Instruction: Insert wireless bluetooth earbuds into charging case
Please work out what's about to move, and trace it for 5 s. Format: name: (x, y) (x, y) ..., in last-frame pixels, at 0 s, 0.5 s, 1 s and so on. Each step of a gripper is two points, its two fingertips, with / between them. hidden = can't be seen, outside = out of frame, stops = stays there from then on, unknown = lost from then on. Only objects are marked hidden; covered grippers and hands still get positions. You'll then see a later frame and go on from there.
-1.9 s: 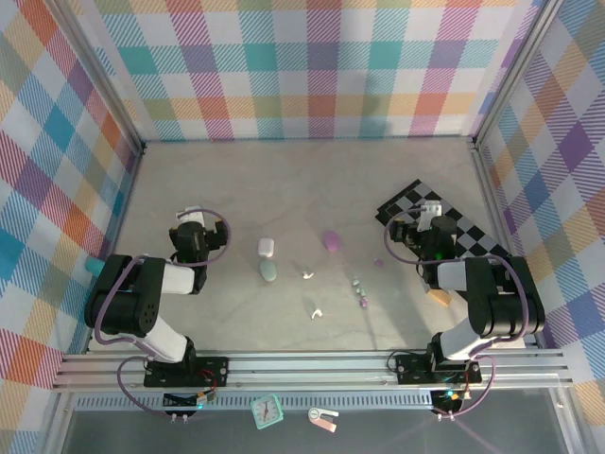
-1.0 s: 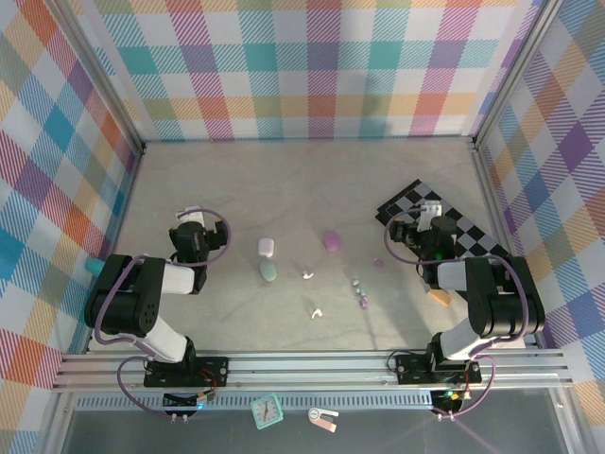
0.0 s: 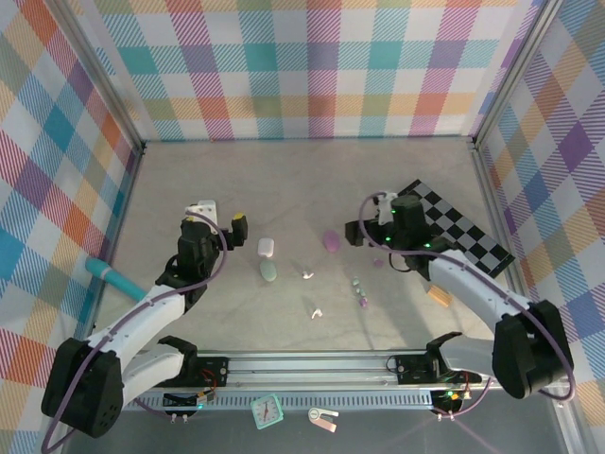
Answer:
robot's left gripper: (204, 214)/(240, 215) (208, 219)/(242, 219) (208, 222)/(242, 223) (222, 224)/(256, 230) (298, 228)/(327, 245) (333, 232)/(364, 243) (331, 241)/(354, 246) (336, 243)/(348, 245) (331, 235)/(341, 241) (333, 229)/(340, 238) (339, 240)/(343, 251)
robot's right gripper: (349, 222)/(379, 216) (320, 235)/(347, 231) (320, 233)/(343, 231) (335, 234)/(357, 235) (372, 216)/(397, 226) (398, 224)/(424, 236) (399, 228)/(426, 240) (398, 229)/(426, 241) (387, 226)/(414, 237) (360, 227)/(377, 234) (346, 229)/(354, 236)

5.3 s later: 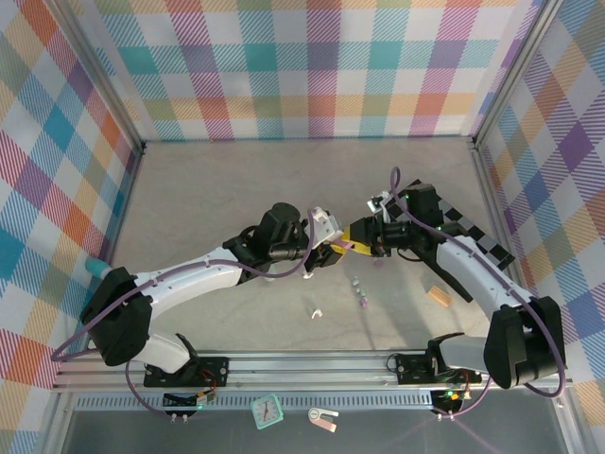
purple earbud charging case: (341, 241) (338, 231) (335, 222) (333, 214) (332, 216) (329, 217) (326, 219) stops
robot's left gripper: (341, 236)/(345, 248) (326, 223)/(344, 255) (325, 207)/(343, 235) (332, 211)/(342, 231) (334, 214)/(340, 226) (334, 216)/(339, 228) (326, 218)/(330, 229) (325, 221)/(328, 233) stops
robot's right gripper: (342, 235)/(347, 240) (341, 225)/(343, 228) (340, 211)/(339, 215) (338, 210)/(337, 215) (337, 211)/(336, 215) (339, 202)/(341, 217) (333, 219)/(347, 199) (333, 235)/(342, 200) (333, 228)/(346, 193) (332, 221)/(348, 187) (331, 209)/(350, 177)

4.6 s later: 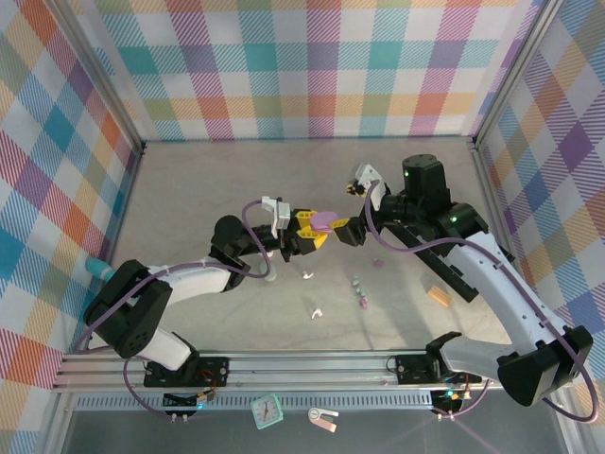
purple earbud charging case: (324, 222) (322, 222) (323, 220) (317, 219) (309, 217) (304, 216) stops
robot's left gripper: (326, 221)/(328, 233) (326, 224)/(328, 235) (326, 225)/(327, 236) (324, 223)/(326, 235) (308, 217)/(311, 228) (305, 219)/(309, 230) stops
robot's right gripper: (332, 218)/(349, 185) (331, 206)/(351, 175) (330, 199)/(352, 170) (339, 201)/(363, 175) (371, 207)/(404, 207) (377, 253)/(394, 262) (374, 261)/(388, 270) (374, 255)/(383, 263) (374, 253)/(382, 260) (373, 248)/(380, 254) (373, 251)/(378, 255)

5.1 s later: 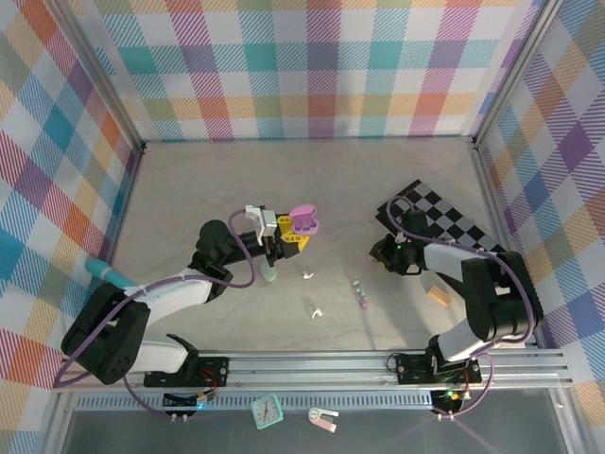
purple earbud: (373, 259) (371, 258) (369, 257) (368, 256) (368, 255) hidden hidden hidden hidden (318, 223) (316, 224)
robot's right gripper: (373, 250)/(378, 254) (369, 246)/(374, 251) (368, 246)/(373, 251) (367, 245)/(372, 249) (367, 245)/(370, 248) (371, 243)/(375, 246) (366, 236)/(371, 238) (345, 223)/(351, 223) (327, 219)/(332, 218) (319, 217)/(324, 215) (319, 217)/(323, 216)

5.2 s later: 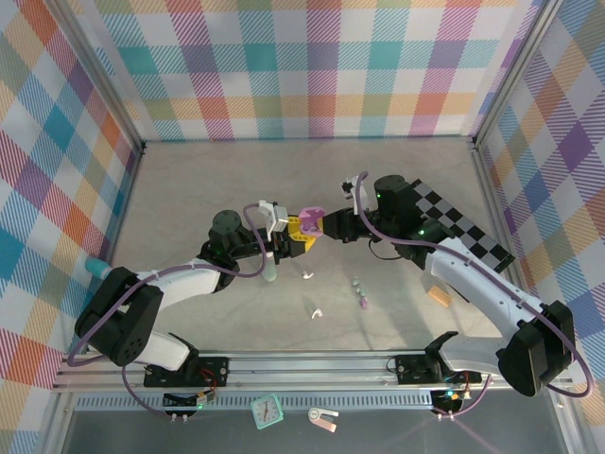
robot's right gripper: (318, 218)/(322, 216) (321, 217)/(331, 212) (356, 241)/(371, 240) (353, 297)/(366, 300) (350, 300)/(360, 304) (353, 294)/(363, 298) (339, 286)/(349, 292) (340, 276)/(354, 279) (341, 280)/(355, 282) (340, 283)/(355, 285) (342, 290)/(356, 292)

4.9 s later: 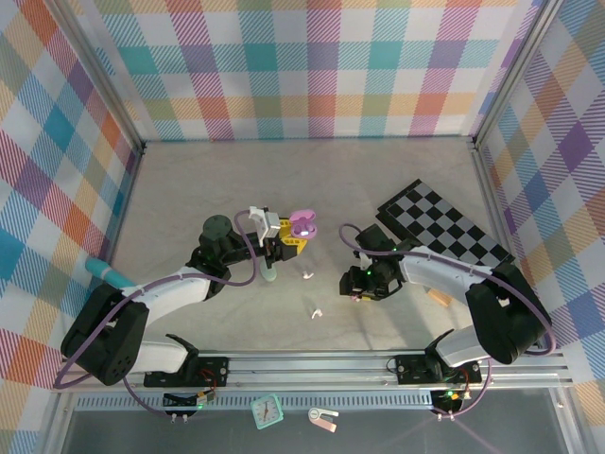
purple earbud charging case: (302, 224) (302, 224) (302, 225) (302, 224) (298, 221) (296, 219) (296, 219) (296, 219) (291, 215) (286, 211) (285, 210)
purple earbud: (309, 228) (309, 228) (309, 228) (308, 228) (304, 225) (302, 223) (302, 223) (302, 223) (298, 219) (293, 215) (292, 214)
robot's left gripper: (303, 227)/(306, 238) (303, 227)/(306, 238) (302, 228)/(306, 238) (302, 228)/(306, 238) (296, 222)/(300, 232) (296, 222)/(300, 232) (296, 222)/(300, 232) (297, 221)/(301, 232) (296, 220)/(300, 231) (286, 214)/(291, 224) (286, 213)/(291, 223)
robot's right gripper: (342, 290)/(357, 291) (349, 291)/(364, 292) (347, 287)/(364, 288) (339, 286)/(355, 287) (338, 291)/(354, 292) (341, 293)/(358, 293) (338, 292)/(354, 292) (338, 306)/(354, 305) (338, 294)/(353, 292) (334, 295)/(349, 292) (339, 301)/(351, 299)

